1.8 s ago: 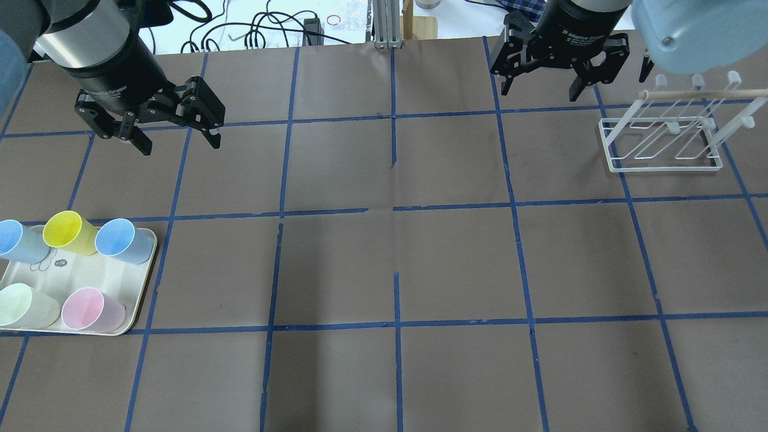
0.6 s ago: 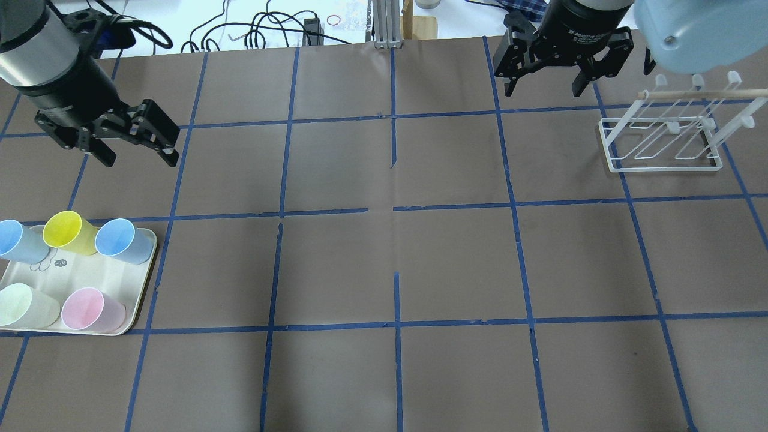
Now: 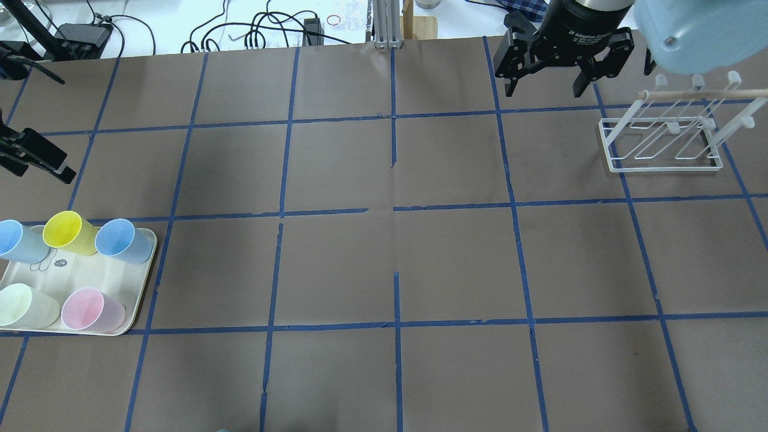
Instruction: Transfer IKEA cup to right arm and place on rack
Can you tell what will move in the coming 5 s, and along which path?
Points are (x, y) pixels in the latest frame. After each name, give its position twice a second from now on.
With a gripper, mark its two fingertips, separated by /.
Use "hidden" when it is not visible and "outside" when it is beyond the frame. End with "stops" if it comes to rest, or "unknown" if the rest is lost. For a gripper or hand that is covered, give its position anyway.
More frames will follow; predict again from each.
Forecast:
yellow plastic cup: (71, 233) (71, 233) (71, 233) (71, 233) (71, 233) (74, 236) (66, 229) (56, 213) (96, 179) (207, 124) (327, 80)
robot's left gripper: (27, 170)/(72, 177) (2, 176)/(35, 193) (16, 193)/(41, 214) (30, 201)/(51, 223) (39, 208)/(61, 227) (54, 221)/(63, 228) (58, 226)/(59, 226) (33, 199)/(33, 199) (76, 175)/(76, 175) (188, 130)/(188, 130) (307, 97)/(307, 96)
robot's right gripper: (510, 91)/(572, 92) (510, 91)/(573, 93) (510, 91)/(573, 92) (510, 90)/(573, 92) (511, 90)/(573, 92) (511, 90)/(574, 91) (511, 89)/(574, 91) (513, 88)/(576, 90) (525, 82)/(588, 86) (563, 75)/(625, 91) (584, 85)/(638, 126)

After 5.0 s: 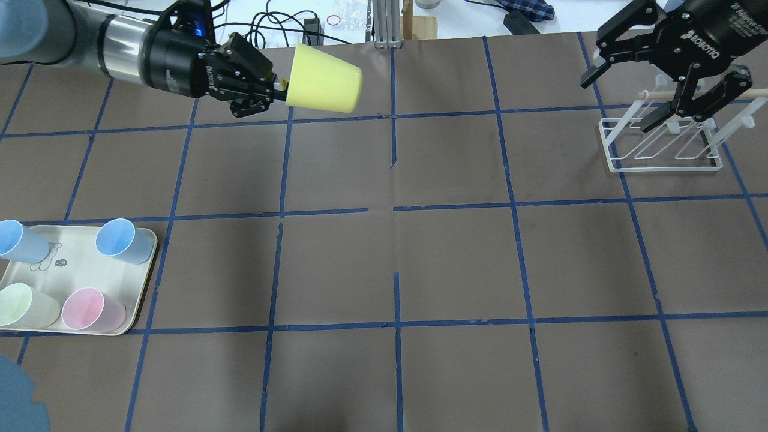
yellow plastic cup: (324, 80) (418, 68) (451, 73) (476, 80) (492, 83) (494, 85) (495, 86) (495, 86) (496, 86) (500, 76) (516, 71)
robot's left gripper: (303, 97)/(304, 96) (403, 89)/(403, 88) (445, 104)/(445, 102) (463, 107)/(463, 106) (477, 109)/(477, 107) (479, 110)/(479, 109) (479, 110)/(479, 109) (479, 111)/(479, 110) (479, 111)/(479, 108) (478, 119)/(477, 101) (438, 116)/(430, 67)
robot's right gripper: (584, 85)/(639, 125) (570, 90)/(618, 152) (558, 69)/(592, 142) (544, 54)/(566, 120) (538, 52)/(557, 111) (529, 51)/(549, 111) (513, 54)/(535, 117) (507, 55)/(529, 119) (503, 62)/(521, 113) (503, 55)/(518, 101) (521, 41)/(536, 89)

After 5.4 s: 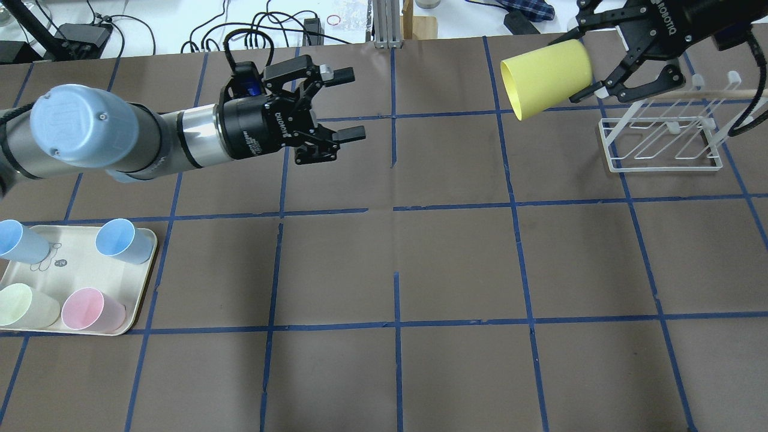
yellow plastic cup: (547, 78) (571, 108) (584, 132) (591, 152) (627, 153) (665, 133) (681, 123) (690, 119) (685, 120) (673, 131) (660, 142)
robot's left gripper: (365, 128)/(354, 76) (319, 154)/(318, 109) (281, 185)/(303, 161) (230, 181)/(267, 174) (188, 135)/(239, 141) (152, 121)/(215, 124) (149, 121)/(214, 121) (142, 119)/(207, 118) (145, 127)/(210, 126) (150, 132)/(215, 131) (151, 132)/(215, 131)
robot's right gripper: (551, 53)/(570, 98) (572, 72)/(599, 112) (572, 123)/(604, 152) (574, 134)/(609, 156) (611, 132)/(650, 144) (647, 114)/(689, 119) (673, 104)/(716, 106) (673, 100)/(713, 103) (670, 101)/(709, 105) (667, 99)/(705, 102) (661, 98)/(712, 103)

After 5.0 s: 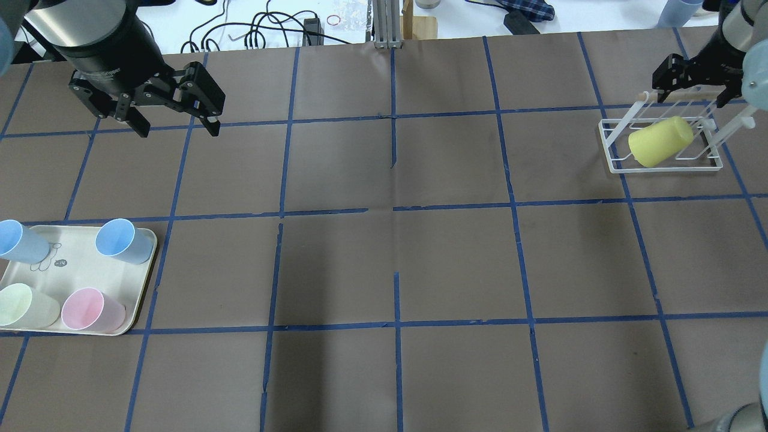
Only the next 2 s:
robot's right gripper: (662, 98)/(711, 103) (635, 93)/(696, 94) (559, 96)/(620, 89) (514, 134)/(577, 123) (508, 139)/(571, 128)

